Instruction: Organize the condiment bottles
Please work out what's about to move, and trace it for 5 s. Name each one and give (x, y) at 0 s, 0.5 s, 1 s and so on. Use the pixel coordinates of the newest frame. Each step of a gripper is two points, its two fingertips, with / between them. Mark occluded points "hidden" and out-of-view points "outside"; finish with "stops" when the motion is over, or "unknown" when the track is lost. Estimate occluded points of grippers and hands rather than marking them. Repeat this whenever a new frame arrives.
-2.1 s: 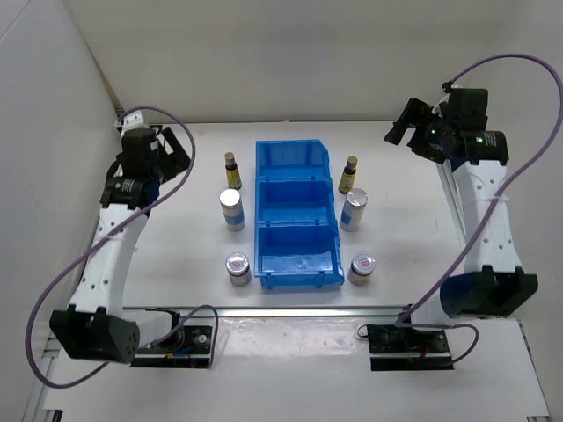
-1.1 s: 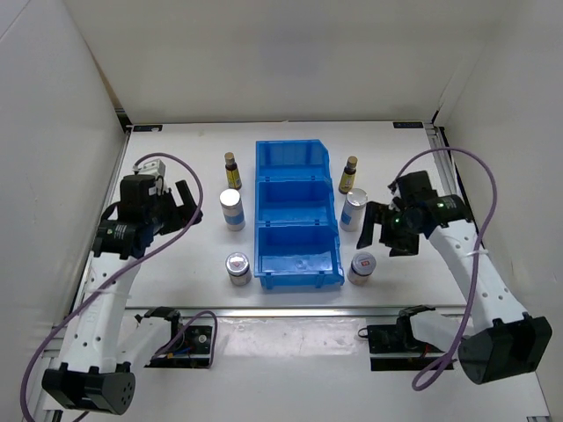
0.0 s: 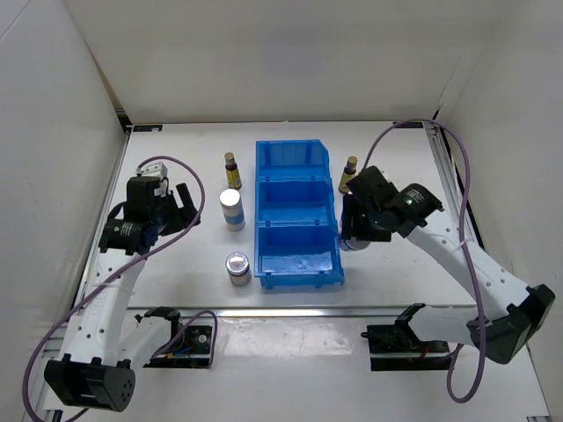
short silver-lidded jar: (355, 236) (332, 245) (314, 254) (314, 256) stops
short silver-lidded jar: (238, 269) (238, 269) (238, 269) (238, 269) (233, 266) (255, 242) (274, 240) (275, 255) stops
robot's left gripper: (170, 223)/(198, 215) (184, 239)/(211, 227) (198, 255)/(225, 243) (215, 260)/(245, 256) (224, 264)/(247, 262) (231, 214)/(256, 210) (262, 239)/(285, 242) (264, 247)/(290, 250) (269, 228)/(301, 230) (188, 205)/(222, 200) (172, 226)/(205, 221)
robot's right gripper: (344, 236)/(368, 238) (312, 247)/(333, 245) (303, 248)/(324, 248) (302, 244)/(333, 246) (305, 247)/(337, 250) (317, 245)/(349, 252) (321, 245)/(352, 254) (321, 245)/(352, 254) (334, 209)/(368, 213) (348, 198)/(379, 199) (347, 198)/(366, 199)

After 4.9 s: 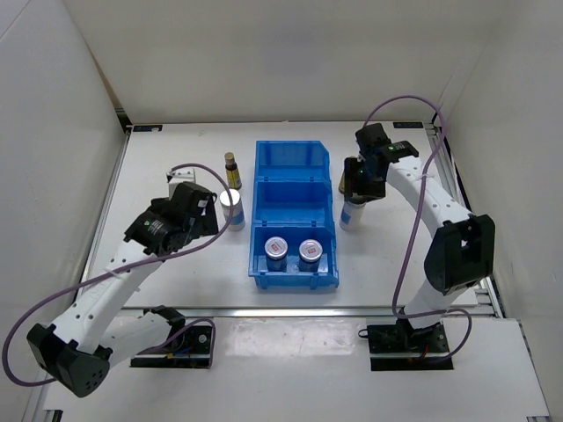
tall blue-labelled shaker: (353, 209) (344, 206) (319, 200) stops
tall blue-labelled shaker: (232, 209) (232, 209) (232, 209) (232, 209) (232, 209) (232, 209) (232, 209) (232, 209) (235, 202) (251, 188) (271, 195)
robot's left gripper: (174, 227)/(207, 223) (169, 224)/(202, 217) (170, 224)/(204, 218) (180, 225)/(213, 221) (217, 196)/(247, 195) (218, 193)/(245, 192) (220, 194)/(240, 193) (217, 195)/(243, 194) (220, 199)/(240, 199) (241, 164)/(264, 166) (261, 185)/(282, 188)
robot's right gripper: (347, 199)/(366, 199) (344, 178)/(365, 178) (310, 192)/(329, 189) (306, 192)/(336, 189) (323, 225)/(356, 227) stops

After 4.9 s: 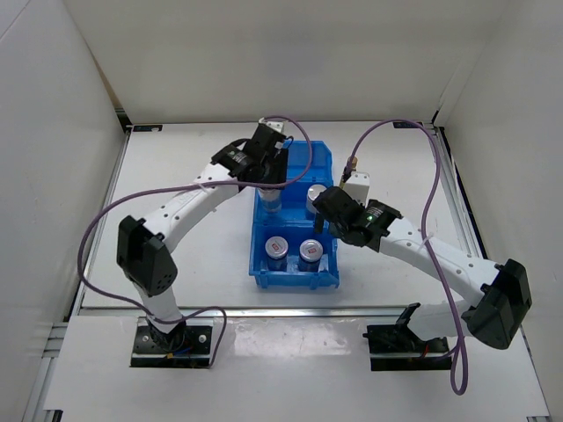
small yellow-labelled bottle: (348, 175) (348, 175) (348, 175) (348, 175) (348, 175) (349, 176) (331, 151) (320, 158) (318, 163) stops
robot's left gripper: (259, 180)/(280, 183) (260, 190)/(288, 193) (186, 156)/(221, 153) (160, 205)/(193, 202) (162, 201)/(195, 198) (164, 201)/(197, 198) (165, 201)/(197, 198) (165, 201)/(198, 198) (167, 200)/(199, 197) (176, 198)/(208, 196) (213, 160)/(238, 160)
robot's right gripper: (324, 222)/(356, 227) (328, 220)/(361, 225) (364, 164)/(398, 172) (348, 158)/(371, 161) (344, 160)/(361, 162) (350, 160)/(359, 161) (333, 138)/(343, 137) (318, 142)/(326, 141) (307, 151)/(333, 148) (339, 160)/(372, 165) (337, 218)/(368, 226)

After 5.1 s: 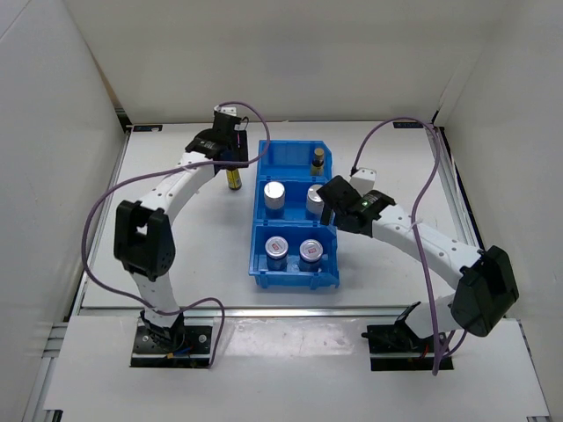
small yellow-labelled bottle: (232, 171) (231, 170) (231, 168) (238, 151) (276, 119) (278, 152) (277, 162) (272, 164) stops
robot's left gripper: (215, 162)/(239, 161) (213, 154)/(232, 153) (222, 155)/(232, 155) (227, 139)/(237, 138) (264, 105)/(275, 105) (273, 140)/(284, 141) (272, 153)/(281, 154) (263, 153)/(283, 154) (229, 129)/(262, 129) (152, 214)/(187, 208) (147, 215)/(182, 210)
robot's right gripper: (334, 218)/(365, 225) (334, 217)/(365, 224) (334, 217)/(365, 224) (334, 217)/(365, 224) (334, 217)/(365, 224) (334, 217)/(365, 224) (334, 217)/(365, 224) (334, 217)/(365, 224) (336, 216)/(367, 224) (345, 214)/(376, 225) (361, 220)/(395, 224)

